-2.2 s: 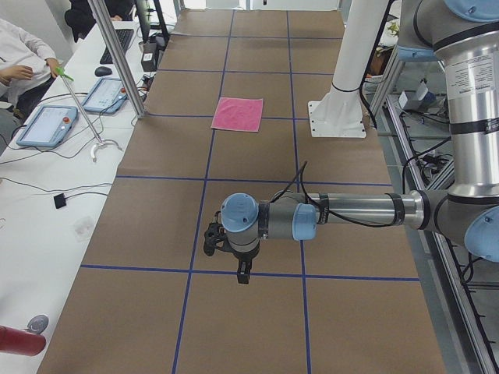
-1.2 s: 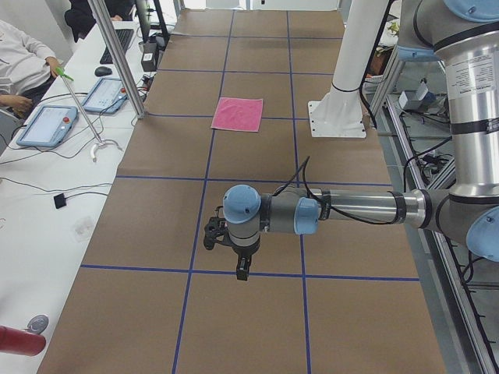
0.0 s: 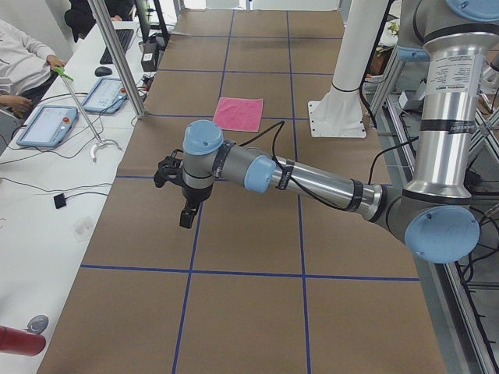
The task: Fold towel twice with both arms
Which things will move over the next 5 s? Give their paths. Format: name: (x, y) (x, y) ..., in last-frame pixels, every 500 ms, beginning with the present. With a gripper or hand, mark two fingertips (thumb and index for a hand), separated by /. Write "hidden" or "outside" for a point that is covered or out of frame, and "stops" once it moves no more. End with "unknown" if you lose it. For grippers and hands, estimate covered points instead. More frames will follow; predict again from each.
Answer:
hand on the right: (59, 66)/(66, 64) (61, 64)/(69, 61) (63, 63)/(72, 59) (65, 61)/(75, 56) (66, 59)/(75, 54) stops
robot's left gripper: (187, 225)/(199, 201) (186, 200)/(200, 179) (204, 168)/(214, 149) (220, 150)/(224, 131) (234, 136)/(235, 117) (236, 131)/(237, 114) (239, 133)/(238, 115) (246, 132)/(242, 114) stops
robot's right gripper: (252, 2)/outside (250, 3)/outside (245, 15)/(242, 10) (241, 30)/(241, 27) (237, 53)/(241, 50) (242, 72)/(249, 72) (251, 85)/(260, 86) (254, 95)/(264, 95) (255, 99)/(265, 99) (256, 101)/(262, 100) (257, 100)/(260, 100)

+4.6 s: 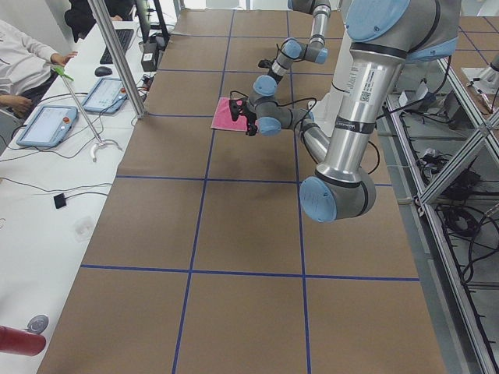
hand on the right: (68, 58)/(77, 55) (68, 58)/(77, 55) (68, 58)/(77, 55) (68, 58)/(77, 55) (66, 57)/(74, 52) (64, 55)/(69, 47) (64, 55)/(69, 47) (67, 56)/(74, 51) stops

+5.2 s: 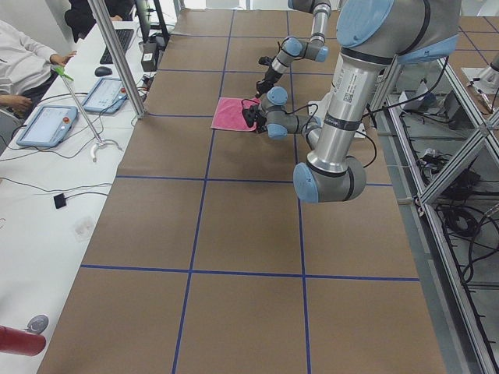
robot's left gripper: (256, 131)/(250, 120) (255, 130)/(251, 123) (255, 130)/(252, 123) (254, 129)/(252, 124) (255, 131)/(254, 126) stops

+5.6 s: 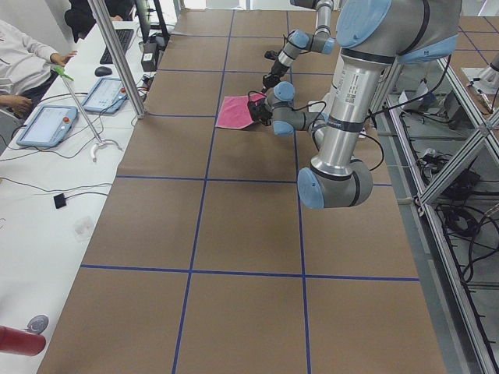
robot's left gripper: (259, 116)/(259, 116) (260, 115)/(260, 115) (250, 114)/(250, 114) (237, 112)/(237, 112) (231, 113)/(231, 113) (227, 114)/(227, 114) (225, 116)/(224, 115) (226, 122)/(223, 107) (231, 124)/(228, 107) (237, 126)/(232, 110) (241, 126)/(237, 112)
robot's right gripper: (267, 92)/(267, 92) (269, 92)/(269, 92) (257, 92)/(257, 92) (246, 88)/(246, 88) (236, 89)/(236, 89) (234, 89)/(234, 89) (231, 89)/(234, 89) (225, 85)/(235, 84) (229, 73)/(237, 67) (232, 55)/(234, 46) (232, 49)/(233, 40)

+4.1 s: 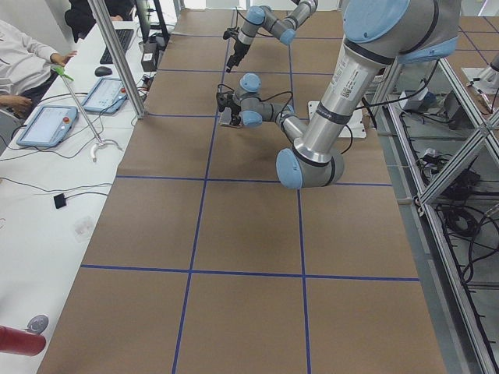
robot's left gripper: (232, 124)/(229, 107) (237, 126)/(232, 110) (242, 127)/(237, 112) (243, 128)/(238, 114) (241, 127)/(237, 115) (240, 127)/(237, 116) (240, 127)/(237, 117) (239, 125)/(238, 120) (240, 127)/(238, 122) stops
robot's right gripper: (230, 71)/(237, 64) (232, 53)/(234, 44) (232, 49)/(233, 40) stops

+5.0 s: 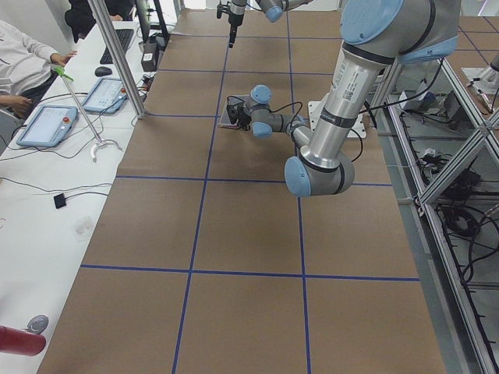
pink and grey towel: (235, 111) (233, 120) (232, 128) (232, 130) (234, 126) (237, 121) (239, 118) stops
robot's left gripper: (239, 125)/(239, 125) (238, 137)/(238, 137) (234, 138)/(234, 138) (232, 136)/(232, 135) (233, 117)/(233, 117) (242, 107)/(242, 106) (245, 105)/(245, 104) (245, 105)/(245, 96) (242, 107)/(243, 93) (225, 132)/(231, 119) (207, 179)/(219, 163)
robot's right gripper: (232, 48)/(233, 39) (232, 44)/(232, 34) (236, 26)/(233, 17) (240, 12)/(236, 4) (241, 11)/(237, 3) (241, 11)/(237, 3) (241, 11)/(237, 3) (242, 11)/(238, 4) (244, 14)/(240, 6) (249, 14)/(246, 7) (255, 10)/(253, 3)

